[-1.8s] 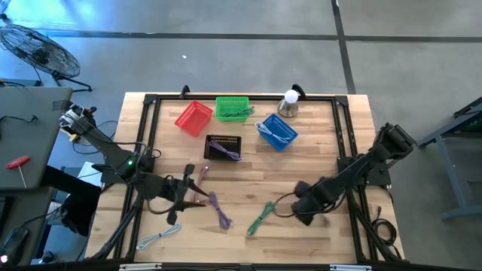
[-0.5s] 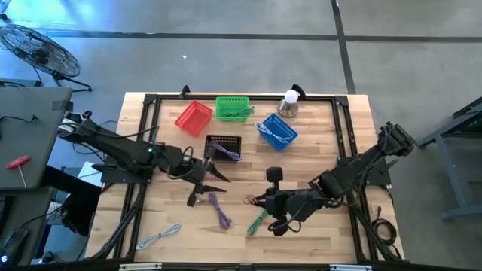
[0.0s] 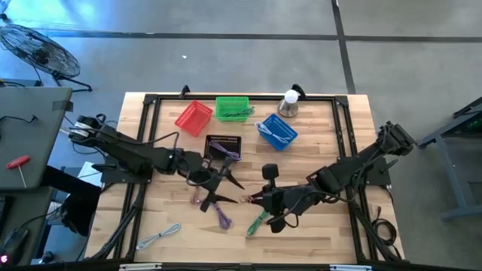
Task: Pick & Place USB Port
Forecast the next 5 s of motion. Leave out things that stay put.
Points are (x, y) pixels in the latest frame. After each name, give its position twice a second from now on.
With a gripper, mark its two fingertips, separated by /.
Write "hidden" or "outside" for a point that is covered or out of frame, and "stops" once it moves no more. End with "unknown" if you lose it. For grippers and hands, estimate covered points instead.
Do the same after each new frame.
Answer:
red USB cable: (249, 199) (246, 196) (242, 193) (239, 192) (229, 172) (218, 155) (206, 139) (195, 124) (192, 120) stops
robot's left gripper: (244, 190)/(238, 203) (246, 191)/(239, 204) (248, 192)/(242, 205) (250, 186)/(248, 192) (247, 175)/(247, 175) (207, 125)/(207, 126) (191, 102)/(191, 102) (195, 116)/(196, 117) (191, 119)/(193, 121) (191, 123)/(198, 128) (187, 157)/(193, 161)
robot's right gripper: (247, 199)/(247, 199) (243, 195)/(243, 195) (239, 193)/(239, 192) (240, 194)/(240, 194) (241, 197)/(240, 185) (243, 199)/(243, 185) (243, 199)/(243, 186) (246, 199)/(246, 187) (246, 201)/(246, 190) (247, 201)/(246, 190) (250, 209)/(248, 199)

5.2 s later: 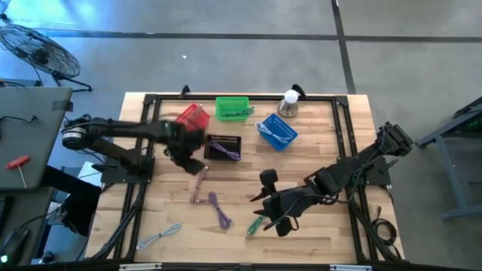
red USB cable: (199, 186) (199, 186) (199, 186) (198, 164) (197, 142) (196, 120) (193, 122) stops
robot's left gripper: (187, 167)/(194, 173) (192, 181)/(200, 186) (195, 185)/(204, 190) (199, 186)/(200, 187) (192, 147)/(193, 147) (187, 115)/(188, 116) (189, 120)/(189, 121) (190, 124)/(196, 127) (193, 121)/(200, 126) (209, 167)/(210, 177) (220, 197)/(216, 208)
robot's right gripper: (254, 212)/(251, 202) (256, 218)/(253, 208) (263, 230)/(258, 221) (273, 242)/(267, 233) (271, 237)/(266, 229) (270, 227)/(266, 220) (268, 222)/(264, 214) (265, 217)/(261, 209) (263, 218)/(260, 210) (265, 222)/(262, 214) (268, 241)/(263, 233)

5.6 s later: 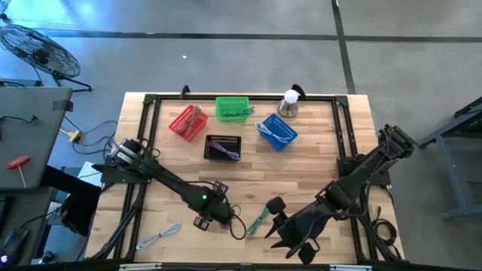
purple USB cable: (219, 211) (220, 207) (224, 200) (232, 178) (228, 143) (225, 148) (224, 151) hidden hidden (223, 149) (223, 149)
robot's left gripper: (219, 201)/(214, 210) (222, 201)/(218, 210) (223, 202)/(223, 202) (234, 164)/(234, 164) (228, 129)/(228, 130) (226, 145)/(226, 145) (224, 146)/(225, 150) (226, 153)/(230, 162) (212, 204)/(212, 215) (189, 210)/(190, 222) (170, 225)/(173, 237)
robot's right gripper: (271, 247)/(266, 239) (272, 248)/(267, 239) (276, 251)/(271, 243) (276, 250)/(272, 241) (281, 253)/(277, 244) (285, 252)/(281, 244) (282, 247)/(279, 239) (284, 245)/(280, 236) (285, 245)/(282, 236) (283, 252)/(280, 243) (286, 257)/(282, 248)

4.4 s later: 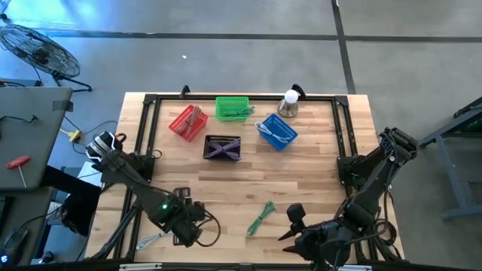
light blue USB cable: (159, 236) (159, 236) (159, 236) (159, 237) (182, 221) (205, 206) (227, 190) (240, 177) (253, 164) (260, 159) (259, 166)
robot's left gripper: (191, 209)/(191, 222) (173, 222)/(176, 234) (162, 222)/(165, 232) (163, 226)/(166, 236) (165, 230)/(166, 231) (184, 224)/(184, 224) (232, 179)/(232, 179) (257, 144)/(257, 144) (262, 153)/(262, 153) (263, 162)/(263, 162) (262, 165)/(262, 165)
robot's right gripper: (283, 249)/(280, 241) (285, 255)/(281, 246) (289, 261)/(285, 252) (288, 260)/(284, 251) (288, 260)/(284, 251) (287, 260)/(283, 250) outside/(285, 262) (290, 259)/(287, 250) (278, 197)/(280, 189) (270, 174)/(273, 166) (265, 177)/(267, 171)

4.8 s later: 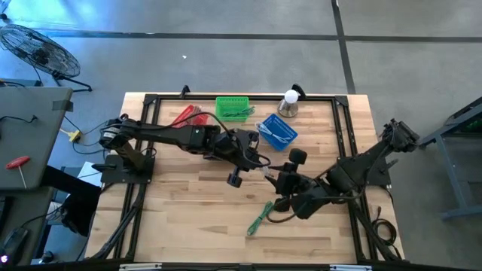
light blue USB cable: (259, 165) (260, 167) (270, 143) (279, 119) (277, 123) (275, 127) stops
robot's left gripper: (262, 165)/(262, 165) (262, 165)/(261, 166) (259, 155)/(257, 165) (220, 148)/(220, 159) (210, 153)/(210, 164) (205, 157)/(206, 167) (199, 153)/(200, 163) (178, 155)/(181, 166) (169, 177)/(171, 187) (188, 194)/(190, 204) (200, 195)/(201, 206)
robot's right gripper: (266, 175)/(268, 167) (268, 173)/(268, 173) (275, 149)/(275, 149) (286, 121)/(286, 121) (290, 129)/(290, 129) (282, 123)/(282, 123) (274, 125)/(278, 118) (262, 171)/(259, 160) (265, 212)/(258, 200) (266, 219)/(260, 210) (268, 217)/(263, 209)

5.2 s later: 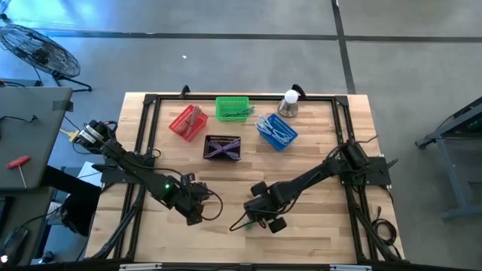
green USB cable: (259, 215) (256, 217) (252, 220) (244, 212) (241, 208) (235, 169) (232, 118) (230, 110) stops
robot's left gripper: (202, 195)/(204, 205) (230, 204)/(229, 209) (241, 203)/(239, 217) (245, 205)/(241, 223) (243, 210)/(243, 211) (237, 169)/(237, 170) (238, 114)/(238, 114) (225, 105)/(225, 106) (228, 111)/(228, 113) (235, 104)/(236, 114) (221, 125)/(221, 125)
robot's right gripper: (266, 214)/(263, 210) (264, 214)/(264, 213) (260, 219)/(260, 218) (248, 206)/(248, 206) (246, 207)/(245, 205) (253, 217)/(252, 205) (273, 203)/(272, 192) (282, 179)/(283, 171) (278, 172)/(279, 164) (279, 165)/(281, 157) (319, 132)/(319, 131)

